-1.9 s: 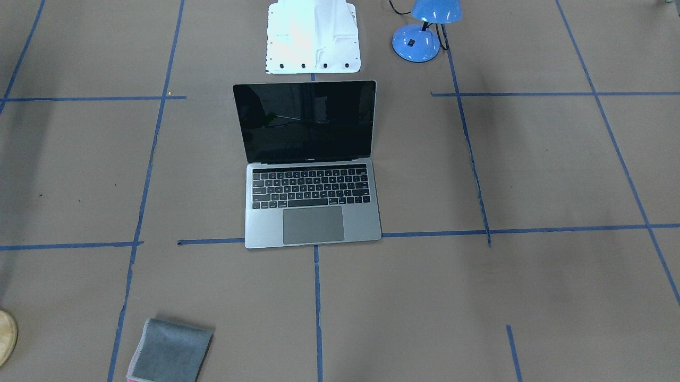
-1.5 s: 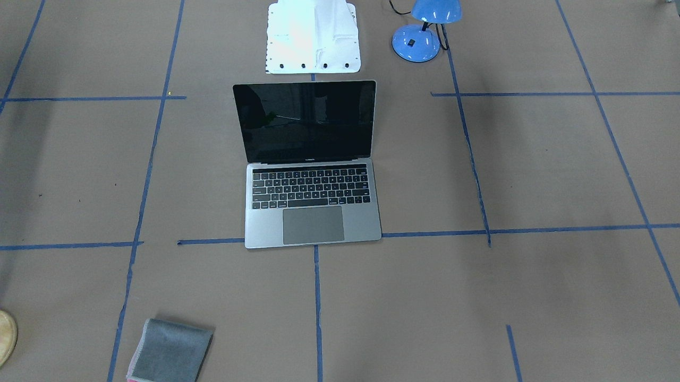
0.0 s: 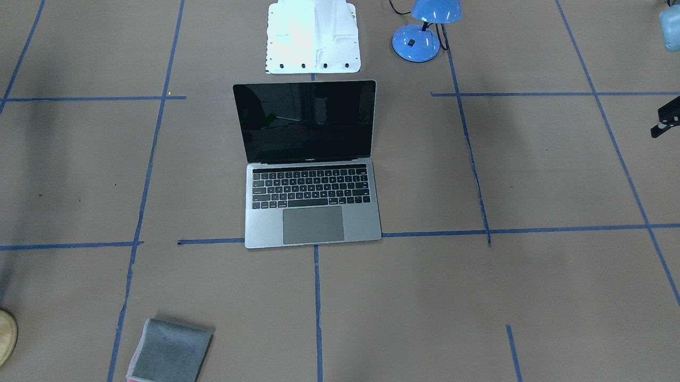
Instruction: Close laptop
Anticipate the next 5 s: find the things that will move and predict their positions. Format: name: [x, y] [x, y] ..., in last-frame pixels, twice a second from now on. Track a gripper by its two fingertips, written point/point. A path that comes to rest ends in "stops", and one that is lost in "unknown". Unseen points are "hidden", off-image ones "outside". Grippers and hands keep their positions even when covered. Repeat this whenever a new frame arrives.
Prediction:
robot's left gripper: outside/[656, 134] [613, 130]/[573, 122] [540, 112]/[503, 104] [469, 103]/[442, 96] [419, 94]/[418, 94] [405, 87]/[405, 87] [385, 76]/[384, 76] [368, 76]/[368, 76] [360, 78]/[360, 78] stops
robot's right gripper: outside [25, 125]/outside [95, 115]/[64, 123] [162, 101]/[144, 106] [192, 77]/[180, 82] [207, 67]/[206, 68] [232, 64]/[232, 64] [251, 66]/[251, 66] [252, 72]/[252, 72] [241, 84]/[241, 84] [240, 87]/[240, 87]

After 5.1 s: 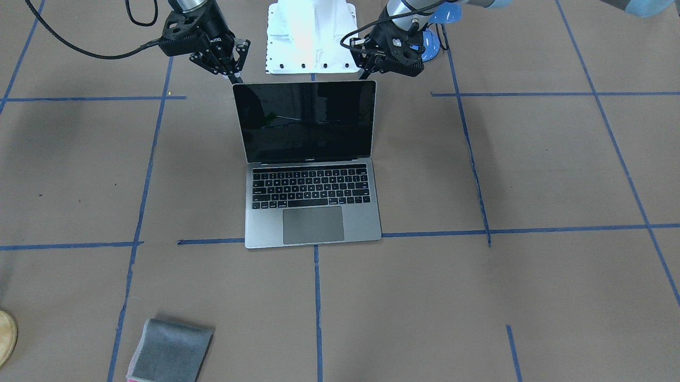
silver laptop: [309, 163] [309, 166] [309, 172] [310, 180] [310, 188] [311, 193] [311, 199] stops
robot's left gripper: [361, 81]/[361, 81] [366, 88]/[366, 88] [368, 100]/[367, 100] [368, 116]/[368, 116] [369, 132]/[369, 132] [370, 149]/[370, 149] [370, 171]/[369, 171] [373, 204]/[373, 204] [368, 223]/[368, 223] [373, 226]/[370, 227] [450, 226]/[419, 229]
robot's right gripper: [239, 88]/[239, 88] [243, 98]/[243, 98] [243, 105]/[242, 105] [244, 122]/[244, 122] [244, 144]/[244, 144] [243, 164]/[243, 164] [246, 190]/[246, 190] [251, 217]/[250, 217] [258, 226]/[258, 226] [258, 221]/[254, 221] [196, 223]/[162, 222]

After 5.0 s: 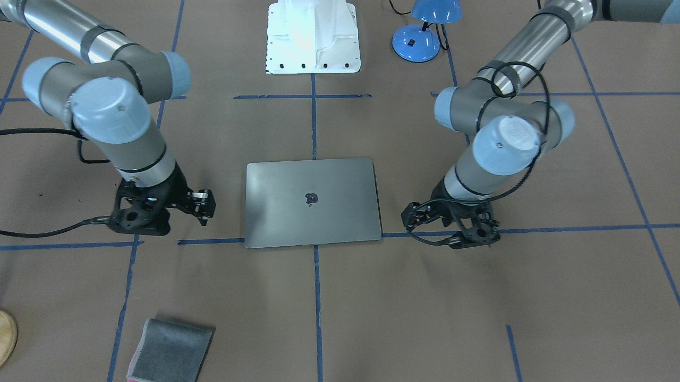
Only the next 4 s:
robot's left gripper: [438, 226]/[410, 230] [577, 219]/[535, 215] outside/[678, 170] outside stops
robot's right gripper: [206, 224]/[174, 222] [69, 214]/[19, 221] outside outside outside outside stops

